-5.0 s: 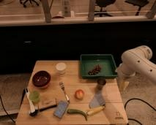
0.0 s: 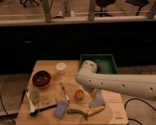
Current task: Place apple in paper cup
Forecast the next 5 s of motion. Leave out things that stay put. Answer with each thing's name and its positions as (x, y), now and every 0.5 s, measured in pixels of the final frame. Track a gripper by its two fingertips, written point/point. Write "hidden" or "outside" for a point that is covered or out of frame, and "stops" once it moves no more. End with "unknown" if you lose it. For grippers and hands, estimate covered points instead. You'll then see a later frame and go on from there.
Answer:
robot's right gripper: (94, 99)/(83, 84) (92, 99)/(81, 85) (92, 99)/(80, 86) (91, 100)/(79, 86) (90, 100)/(79, 86) (89, 100)/(78, 86) (89, 100)/(78, 85) (88, 99)/(78, 85) (87, 99)/(77, 84) (87, 99)/(77, 84) (86, 98)/(77, 84)

